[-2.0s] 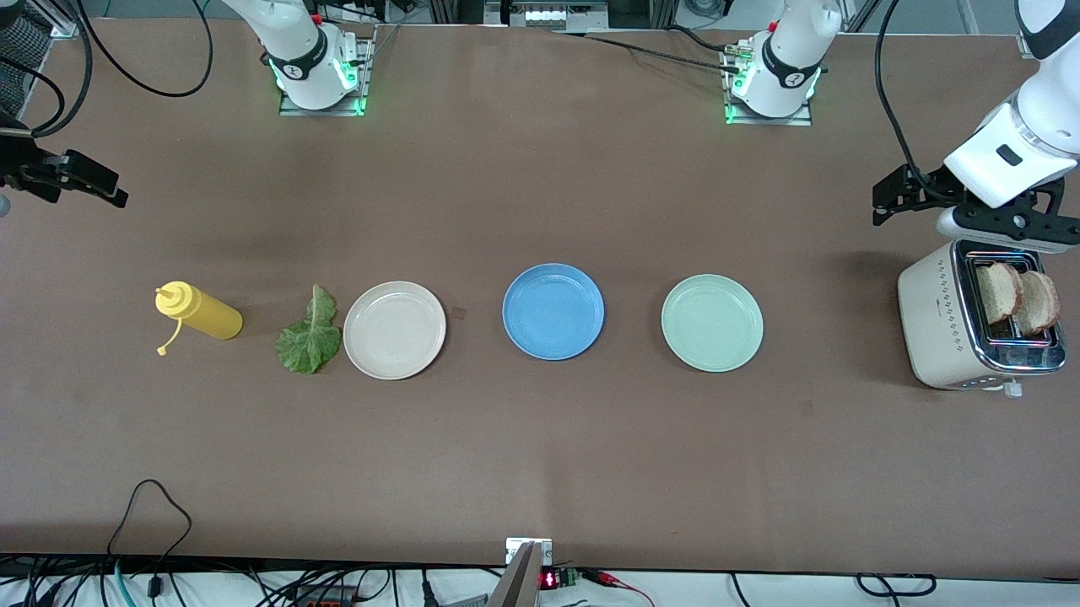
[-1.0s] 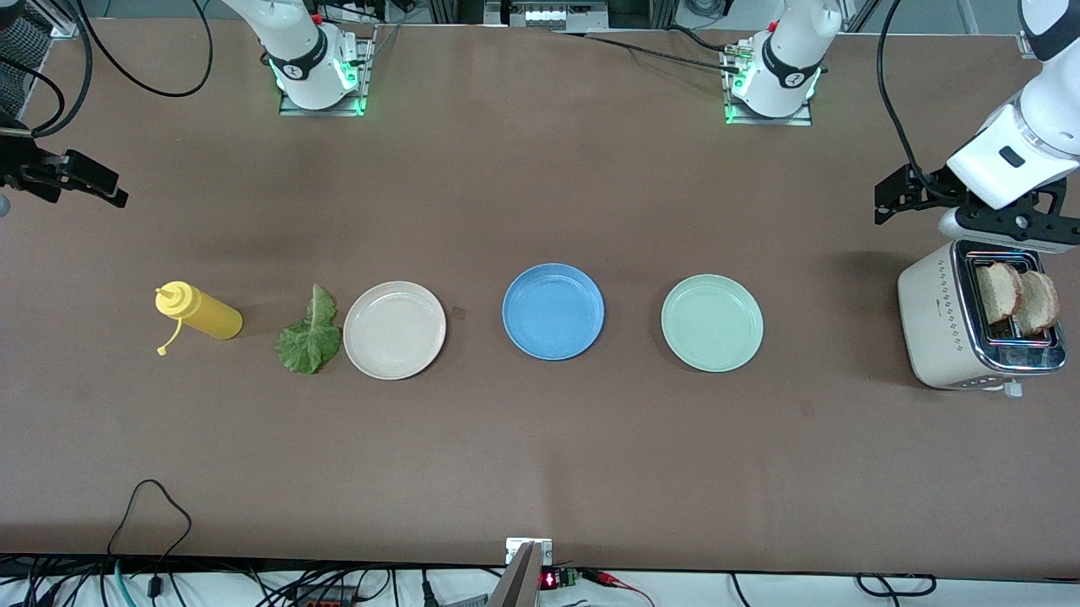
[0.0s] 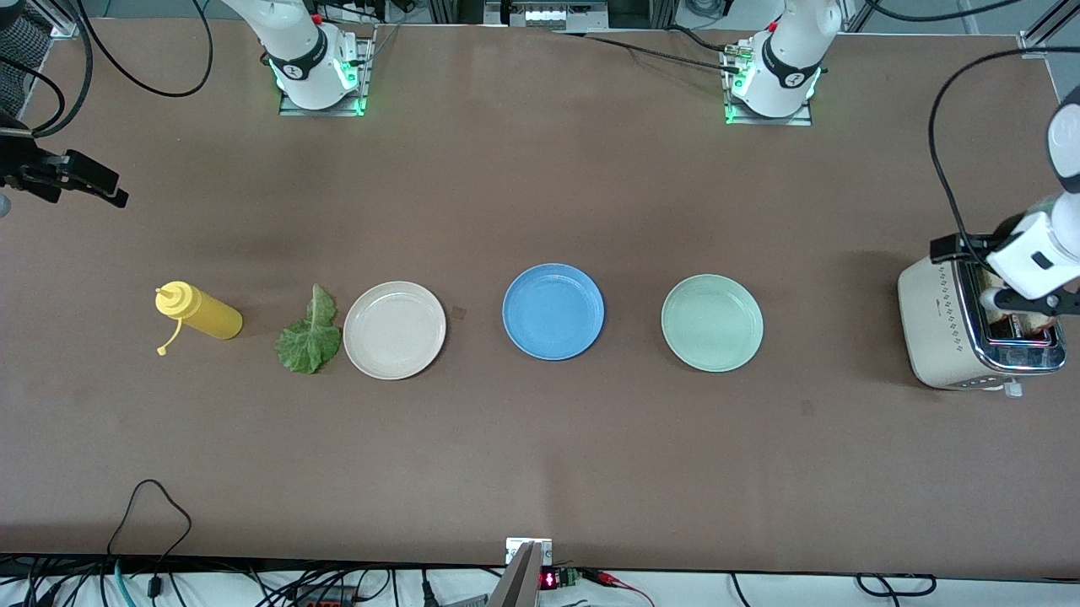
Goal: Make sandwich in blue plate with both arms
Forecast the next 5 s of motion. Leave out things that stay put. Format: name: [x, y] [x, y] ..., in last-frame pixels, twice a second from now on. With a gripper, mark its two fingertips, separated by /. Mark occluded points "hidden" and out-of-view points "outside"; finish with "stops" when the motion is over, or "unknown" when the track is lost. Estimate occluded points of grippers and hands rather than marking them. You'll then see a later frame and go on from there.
bread slice: [999, 293] [999, 295] [999, 295] [997, 295] [877, 284] [754, 272] [635, 277] [566, 300] [545, 304] [548, 306] [552, 309]
robot's left gripper: [937, 259]/[1001, 263] [972, 289]/[1030, 296] [975, 294]/[1019, 298] [983, 286]/[991, 287] [983, 280]/[988, 282] [837, 252]/[841, 254] [646, 263]/[649, 265] [567, 295]/[570, 296] [555, 292]/[558, 294] [578, 287]/[599, 303] [665, 264]/[708, 290]

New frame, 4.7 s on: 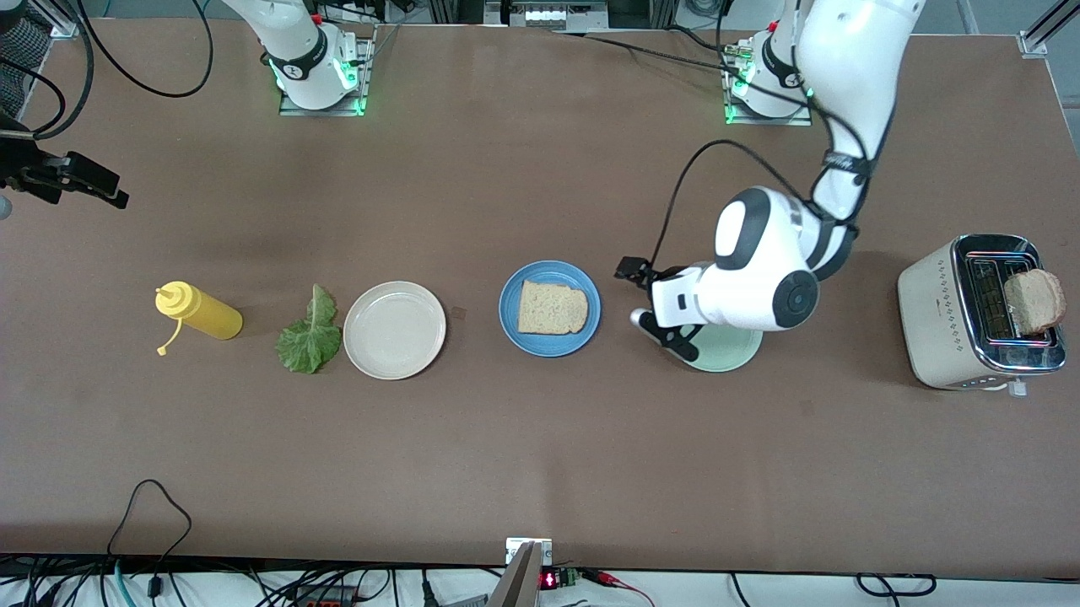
robot's left gripper: [620, 273]/[653, 299] [712, 261]/[765, 282] [816, 245]/[885, 260] [884, 223]/[955, 232] [869, 198]/[939, 208] stops
robot's right gripper: [60, 198]/[122, 203] [60, 199]/[122, 203] [74, 202]/[136, 205] [145, 257]/[204, 255] [222, 308]/[275, 302] [260, 319]/[308, 313] [275, 314]/[321, 308] [283, 314]/[328, 307] [293, 314]/[328, 309] [301, 313]/[323, 310] [311, 313]/[313, 313]

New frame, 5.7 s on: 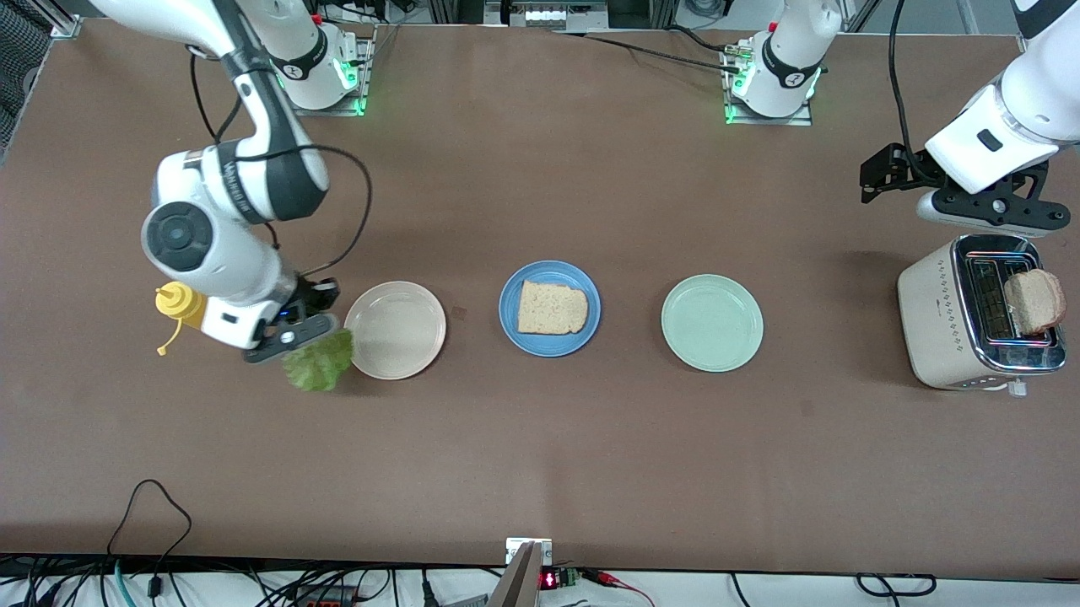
green lettuce leaf: [317, 354] [452, 332] [512, 329] [559, 316] [563, 317] [563, 315] stops
robot's right gripper: [317, 317]/[319, 316] [429, 303]/[430, 301] [474, 315]/[474, 313] [523, 311]/[523, 309] [522, 318]/[522, 316] [530, 312]/[529, 310] [528, 312]/[528, 309] [527, 319]/[525, 289] [468, 333]/[485, 285] [315, 384]/[355, 338] [188, 393]/[236, 350]

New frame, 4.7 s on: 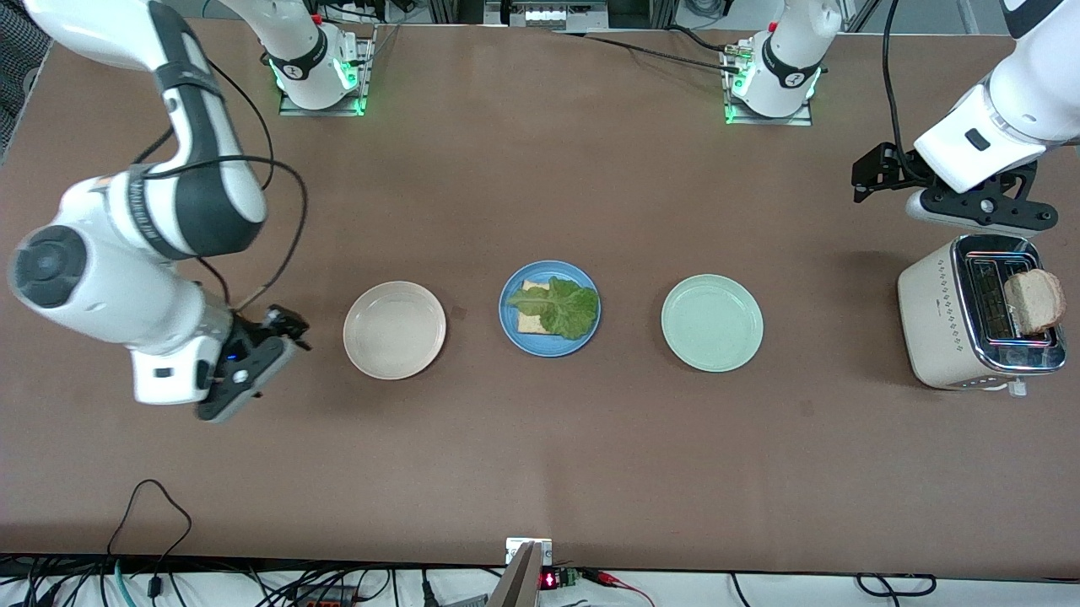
robot's right gripper: [255, 392]/[301, 349] [131, 379]/[178, 334] [122, 346]/[150, 294] [121, 318]/[143, 267] [130, 318]/[151, 271] [157, 311]/[174, 266] [167, 321]/[188, 277] [183, 323]/[202, 280] [188, 329]/[208, 286] [200, 331]/[219, 289] [209, 328]/[221, 304]

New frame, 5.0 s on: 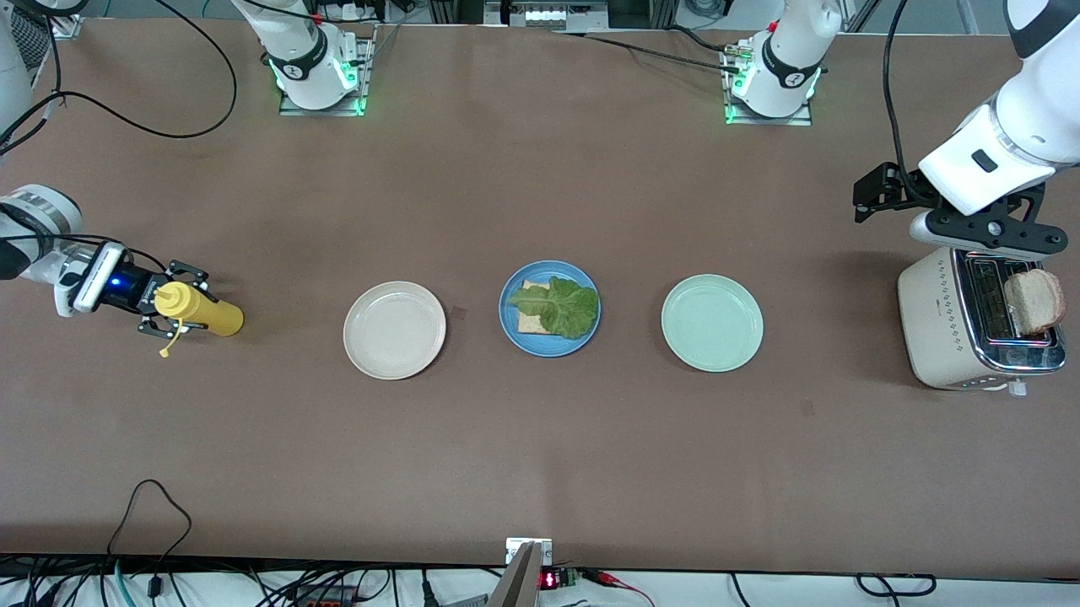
yellow mustard bottle: [199, 309] [268, 312] [338, 315] [398, 317] [434, 316] [462, 314] [476, 311] [477, 311] [434, 320] [330, 341] [222, 342]
robot's right gripper: [209, 328]/[221, 302] [211, 347]/[220, 325] [295, 361]/[299, 340] [402, 337]/[405, 316] [455, 331]/[456, 312] [474, 331]/[473, 313] [484, 331]/[484, 314] [482, 330]/[482, 313] [452, 339]/[456, 320] [320, 359]/[328, 337] [242, 367]/[250, 344]

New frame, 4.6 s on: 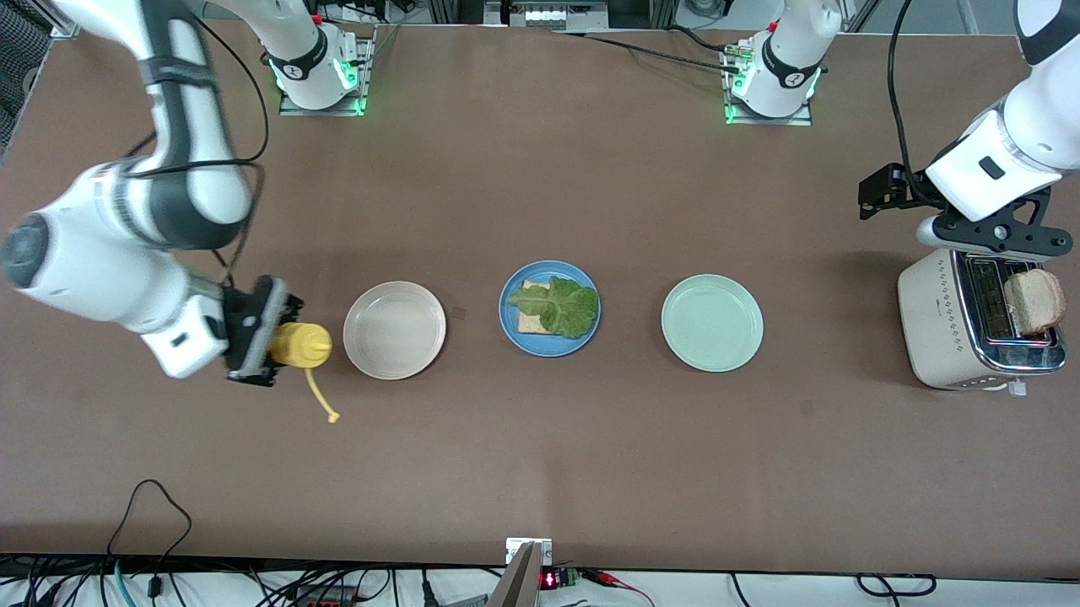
bread slice: [1033, 302] [1033, 302] [1033, 302] [1033, 302] [1033, 302] [1033, 302] [1034, 302] [946, 273] [755, 256] [619, 269] [568, 292]
yellow mustard bottle: [299, 344] [216, 341] [214, 332] [212, 323] [211, 315] [213, 315] [208, 310] [198, 307] stops
robot's left gripper: [865, 213]/[935, 223] [860, 209]/[928, 218] [896, 256]/[965, 262] [993, 290]/[1062, 297] [1037, 298]/outside [1029, 299]/[1063, 304] [1044, 298]/[1052, 300] [979, 259]/[985, 261] [761, 236]/[766, 239] [633, 268]/[636, 271] [580, 290]/[581, 292]
robot's right gripper: [298, 363]/[306, 341] [231, 362]/[239, 340] [206, 344]/[214, 324] [233, 333]/[240, 314] [228, 331]/[234, 311] [230, 329]/[236, 310] [209, 337]/[224, 297] [161, 331]/[180, 288] [91, 309]/[113, 262] [87, 308]/[115, 259] [142, 305]/[184, 266]

